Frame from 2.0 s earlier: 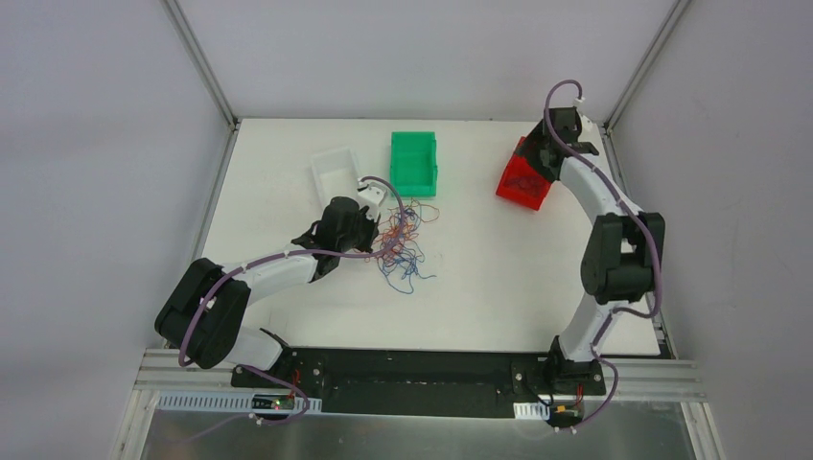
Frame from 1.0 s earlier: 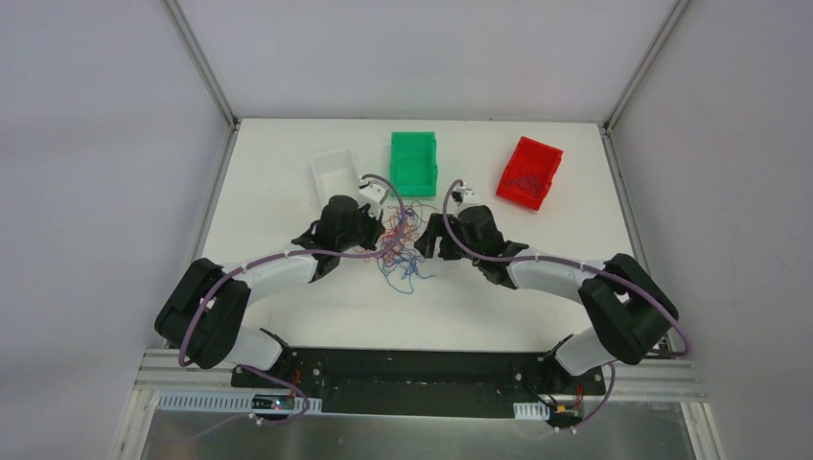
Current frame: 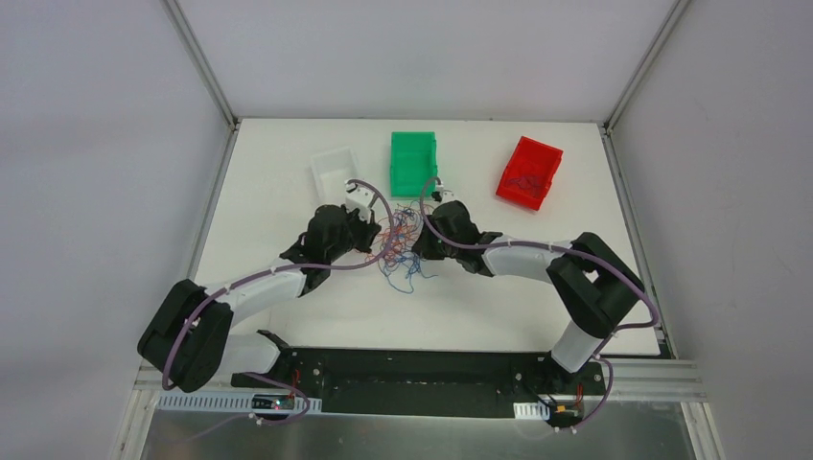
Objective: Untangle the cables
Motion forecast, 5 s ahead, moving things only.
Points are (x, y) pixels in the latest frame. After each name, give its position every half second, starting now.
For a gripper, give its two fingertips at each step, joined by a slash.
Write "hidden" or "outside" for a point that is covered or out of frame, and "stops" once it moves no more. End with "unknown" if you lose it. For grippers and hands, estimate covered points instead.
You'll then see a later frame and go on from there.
tangled cable bundle: (399, 244) (403, 239) (407, 241) (412, 247) (423, 271) (422, 277) (423, 270) (426, 262) stops
orange cable: (400, 230) (392, 228) (392, 227) (400, 228) (413, 224) (426, 228) (426, 204) (423, 175) (383, 154) (376, 151) (399, 149)
blue cable: (404, 259) (420, 251) (426, 250) (428, 254) (430, 272) (430, 277) (431, 272) (433, 266) stops
robot's left gripper: (380, 225)/(380, 225) (344, 213)/(344, 213) (328, 209)/(328, 209) (395, 221)/(395, 221) (426, 180)/(426, 180) (432, 194)/(432, 194) (443, 185)/(443, 185) (410, 105)/(410, 105) (350, 91)/(350, 91) (355, 99)/(355, 99) (388, 94)/(388, 94)
robot's right gripper: (414, 248)/(414, 248) (467, 232)/(467, 232) (487, 229)/(488, 230) (430, 232)/(449, 234) (423, 237)/(440, 233) (427, 239)/(442, 231) (406, 252)/(418, 243) (416, 233)/(424, 233) (444, 225)/(454, 229) (448, 222)/(456, 225) (442, 212)/(450, 214)

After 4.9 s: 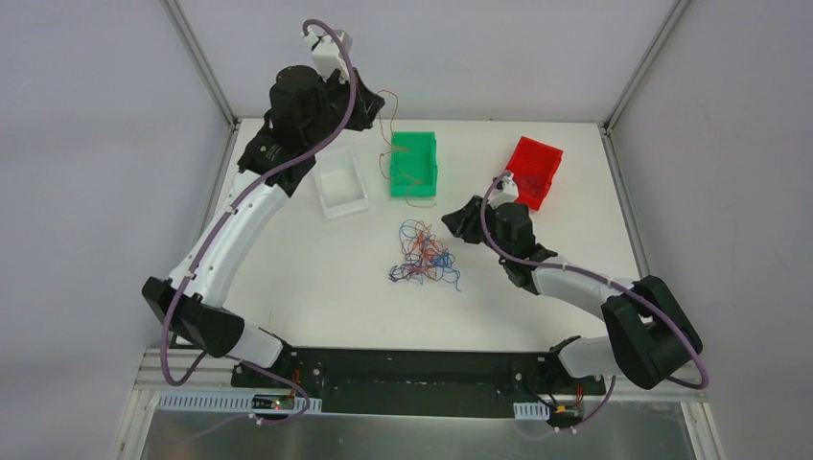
orange cable: (399, 155) (401, 111) (409, 94) (410, 103) (408, 152) (411, 165) stops
robot's left gripper: (384, 98)/(384, 98) (399, 75)/(399, 75) (401, 51)/(401, 51) (407, 64)/(407, 64) (401, 126)/(401, 126) (403, 147)/(403, 147) (406, 156)/(409, 156) (387, 145)/(414, 144) (384, 239)/(409, 249) (393, 239)/(413, 247) (408, 239)/(416, 243)
robot's right gripper: (443, 217)/(452, 219) (434, 176)/(442, 178) (453, 170)/(461, 173) (475, 182)/(484, 186) (488, 204)/(496, 208) (492, 204)/(500, 209) (495, 205)/(503, 209) (492, 206)/(501, 211) (459, 235)/(469, 239) (445, 258)/(453, 260) (441, 266)/(443, 266)

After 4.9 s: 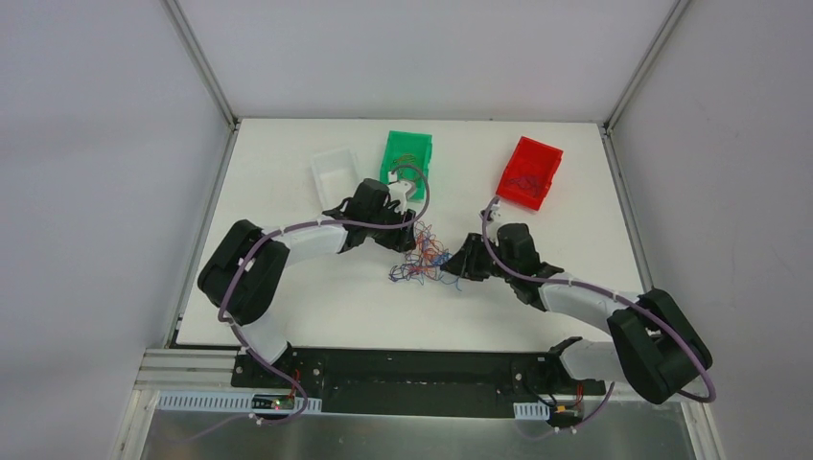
tangled cable bundle: (424, 255) (424, 250) (411, 239) (405, 243) (382, 245) (366, 247) stops
blue cable: (433, 263) (438, 257) (482, 242) (517, 228) (545, 199) (529, 177) (476, 173) (444, 172) (399, 167) (334, 152) (337, 165)
robot's left gripper: (405, 238)/(417, 244) (407, 233)/(407, 233) (365, 220)/(365, 220) (352, 213)/(352, 213) (323, 199)/(323, 199) (302, 224)/(302, 224) (337, 239)/(337, 239) (342, 251)/(342, 251) (343, 251)/(343, 251) (336, 255)/(336, 255) (336, 255)/(336, 255)
robot's right gripper: (441, 267)/(445, 267) (457, 248)/(457, 248) (532, 239)/(532, 239) (534, 244)/(534, 244) (541, 213)/(541, 213) (561, 150)/(561, 150) (479, 153)/(479, 153) (455, 146)/(455, 146) (410, 150)/(410, 150) (346, 123)/(346, 123) (350, 157)/(350, 157)

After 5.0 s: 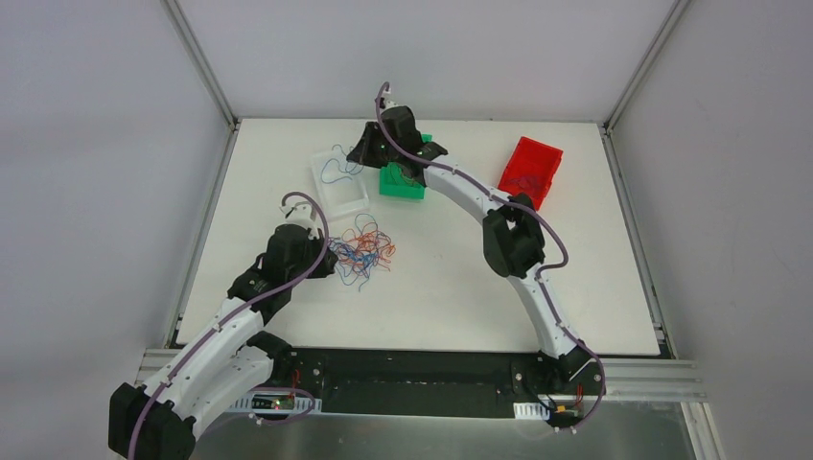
tangled cable bundle: (363, 250) (363, 250) (363, 251) (366, 255) (431, 276) (405, 270) (410, 253) (405, 241) (418, 232) (431, 230) (432, 235)
blue cable: (338, 166) (338, 189) (340, 195) stops
robot's left gripper: (336, 255)/(336, 255) (337, 257)/(337, 257) (339, 245)/(340, 245) (384, 224)/(384, 225) (432, 178)/(432, 178) (432, 173)/(432, 173) (428, 164)/(428, 164) (436, 143)/(436, 143) (372, 118)/(372, 118) (274, 149)/(274, 149) (335, 222)/(335, 222)
robot's right gripper: (349, 158)/(349, 158) (328, 184)/(337, 184) (358, 193)/(373, 194) (408, 246)/(423, 244) (419, 232)/(432, 227) (410, 236)/(423, 232) (419, 229)/(431, 228) (411, 231)/(421, 232) (431, 227)/(433, 228) (458, 223)/(460, 224) (454, 222)/(456, 222)

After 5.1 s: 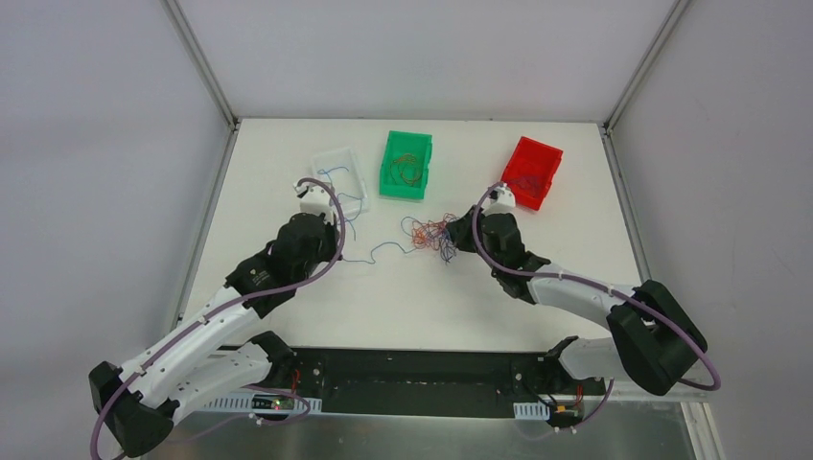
tangled cable bundle: (432, 236) (429, 238) (429, 238) (429, 238) (423, 235) (412, 232) (397, 231) (388, 233) (373, 253) (402, 266) (420, 275)
robot's left gripper: (337, 231)/(338, 231) (344, 242)/(373, 250) (392, 247)/(408, 263) (415, 239)/(423, 250) (417, 238)/(417, 238) (372, 218)/(372, 218) (347, 228)/(347, 228) (321, 232)/(321, 232) (340, 235)/(340, 235) (406, 233)/(406, 233) (392, 243)/(392, 243)
robot's right gripper: (448, 224)/(450, 225) (443, 226)/(445, 226) (442, 223)/(444, 223) (443, 223)/(444, 223) (449, 219)/(450, 219) (474, 216)/(474, 216) (481, 214)/(481, 214) (495, 214)/(495, 214) (477, 214)/(488, 222) (456, 215)/(470, 221) (448, 214)/(462, 217)

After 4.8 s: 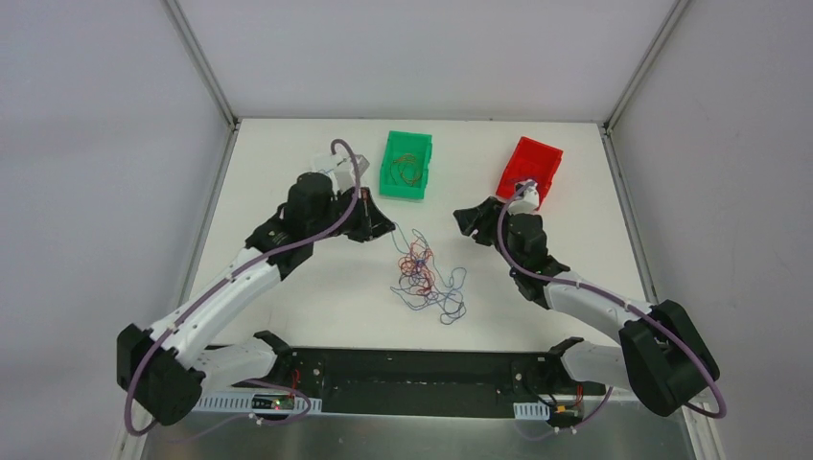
tangled cable bundle: (423, 276) (413, 272) (413, 277) (406, 273) (406, 246) (442, 232) (471, 224) (471, 223) (469, 222) (468, 222) (458, 224)
robot's left gripper: (396, 224)/(396, 225) (386, 241)/(386, 241) (381, 235)/(381, 235) (376, 225)/(376, 225) (376, 202)/(376, 202) (324, 208)/(324, 208) (307, 222)/(307, 222) (342, 240)/(344, 240) (394, 220)/(421, 231) (427, 216)/(442, 219) (404, 217)/(405, 217)
robot's right gripper: (455, 211)/(470, 216) (419, 228)/(433, 226) (394, 244)/(406, 240) (389, 248)/(402, 245) (406, 243)/(406, 243) (476, 210)/(476, 210) (513, 218)/(513, 218) (497, 219)/(497, 219) (483, 218)/(483, 218) (482, 215)/(482, 215) (495, 216)/(495, 216)

